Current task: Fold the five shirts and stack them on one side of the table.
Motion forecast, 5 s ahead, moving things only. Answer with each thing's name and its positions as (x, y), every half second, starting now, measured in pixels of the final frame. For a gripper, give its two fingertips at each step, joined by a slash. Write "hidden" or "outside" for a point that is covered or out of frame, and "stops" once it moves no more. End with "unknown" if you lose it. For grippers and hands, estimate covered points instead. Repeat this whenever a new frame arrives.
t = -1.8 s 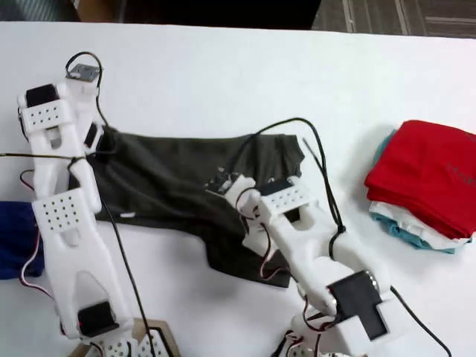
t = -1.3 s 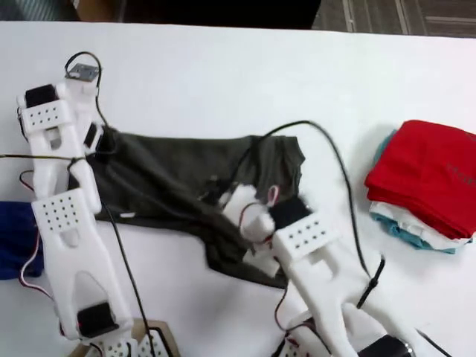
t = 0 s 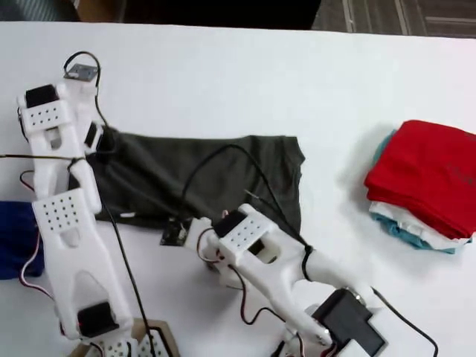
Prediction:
dark grey shirt: (198, 193) (194, 197) (189, 187) (187, 180) stops
left gripper: (96, 154)/(101, 155) (96, 154)/(101, 155) (96, 154)/(101, 155) (96, 154)/(101, 155) (96, 154)/(101, 155) (96, 154)/(101, 155) (96, 154)/(101, 155) (96, 154)/(101, 155) (87, 147)/(95, 148) (76, 149)/(87, 150) (72, 162)/(82, 162)
right gripper: (243, 266)/(248, 260) (240, 261)/(245, 255) (243, 210)/(248, 205) (235, 173)/(240, 168) (242, 152)/(253, 145) (234, 159)/(245, 151) (221, 172)/(231, 163) (216, 174)/(226, 165) (263, 170)/(278, 163) (295, 181)/(313, 175) (291, 201)/(309, 193)

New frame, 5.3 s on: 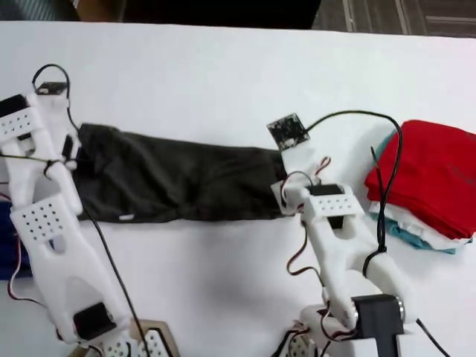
dark grey shirt: (187, 179) (200, 179) (214, 179) (228, 179) (242, 181) (246, 181) stops
left gripper: (75, 163)/(80, 164) (111, 153)/(116, 154) (147, 143)/(153, 144) (190, 138)/(195, 140) (257, 155)/(261, 158) (278, 166)/(282, 169) (288, 175)/(291, 179) (270, 165)/(280, 177) (191, 123)/(206, 130) (118, 126)/(132, 129) (99, 120)/(114, 122)
right gripper: (291, 201)/(309, 193) (308, 197)/(326, 192) (324, 193)/(343, 191) (341, 189)/(361, 191) (359, 188)/(378, 192) (367, 189)/(385, 194) (371, 190)/(390, 195) (367, 189)/(386, 194) (338, 181)/(357, 183) (288, 166)/(306, 160) (269, 166)/(281, 160)

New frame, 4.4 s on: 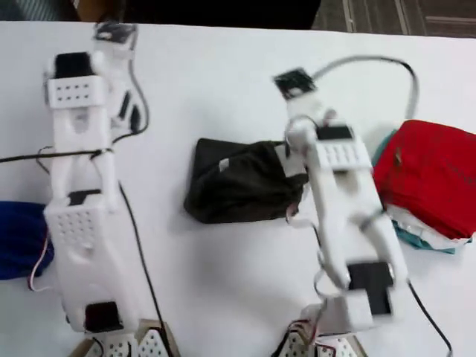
dark grey shirt: (249, 181) (249, 181) (249, 181) (248, 182) (245, 185) (245, 185) (245, 186) (246, 189) (246, 193) stops
left gripper: (121, 127)/(136, 131) (103, 122)/(118, 123) (85, 116)/(99, 116) (84, 112)/(98, 112) (73, 105)/(84, 104) (83, 106)/(96, 107) (88, 107)/(103, 110) (89, 108)/(103, 110) (89, 108)/(103, 110) (89, 109)/(103, 111) (93, 112)/(107, 115)
right gripper: (292, 167)/(311, 160) (273, 166)/(286, 160) (253, 165)/(261, 160) (254, 167)/(260, 163) (261, 198)/(266, 194) (263, 175)/(274, 167) (256, 171)/(267, 163) (252, 184)/(260, 179) (273, 180)/(284, 175) (294, 176)/(308, 170) (294, 171)/(309, 166)

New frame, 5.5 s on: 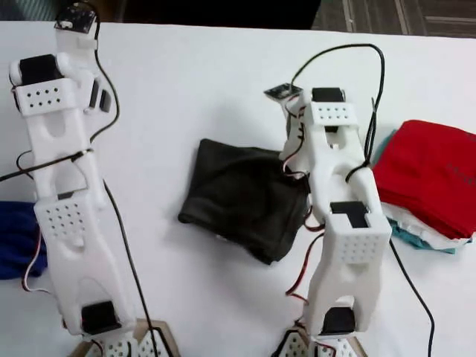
dark grey shirt: (247, 196) (249, 192) (250, 188) (251, 186) (251, 187) (251, 187) (250, 187) (249, 186) (247, 185) stops
left gripper: (93, 112)/(107, 115) (93, 112)/(107, 115) (93, 112)/(107, 115) (118, 115)/(131, 118) (163, 124)/(174, 127) (179, 136)/(188, 138) (195, 148)/(202, 149) (203, 154)/(209, 156) (199, 152)/(204, 154) (194, 151)/(200, 152) (191, 147)/(199, 148)
right gripper: (297, 170)/(303, 167) (301, 157)/(307, 155) (304, 144)/(310, 143) (305, 133)/(316, 131) (304, 142)/(320, 140) (302, 179)/(314, 176) (301, 215)/(309, 212) (297, 235)/(302, 232) (289, 230)/(294, 227) (280, 225)/(286, 221) (281, 212)/(290, 206)

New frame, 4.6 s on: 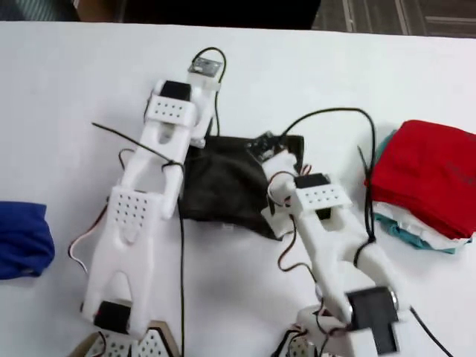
left gripper: (193, 150)/(199, 152) (191, 146)/(199, 148) (188, 141)/(199, 144) (187, 156)/(200, 160) (193, 196)/(207, 203) (191, 211)/(199, 215) (184, 216)/(189, 219) (159, 212)/(165, 214) (123, 208)/(131, 209) (87, 204)/(97, 203) (81, 203)/(91, 202)
right gripper: (279, 224)/(285, 220) (281, 209)/(292, 203) (283, 193)/(298, 186) (295, 154)/(312, 149) (295, 152)/(311, 148) (294, 153)/(304, 151) (299, 142)/(309, 140) (285, 138)/(297, 134) (256, 146)/(269, 138) (228, 153)/(240, 143) (236, 153)/(249, 143)

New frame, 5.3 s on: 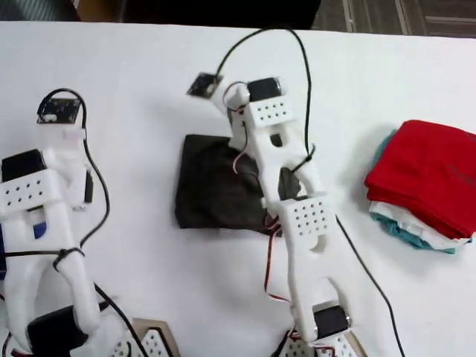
dark grey shirt: (239, 183) (240, 187) (241, 195) (242, 200) (243, 201) (243, 202) (242, 202) (242, 203) (242, 205) (247, 205) (269, 185)
right gripper: (246, 151)/(260, 143) (242, 173)/(257, 166) (244, 181)/(256, 174) (243, 178)/(255, 173) (246, 179)/(257, 173) (250, 172)/(263, 166) (254, 168)/(270, 161) (250, 182)/(264, 176) (249, 189)/(257, 184) (260, 181)/(266, 178) (289, 165)/(295, 161)

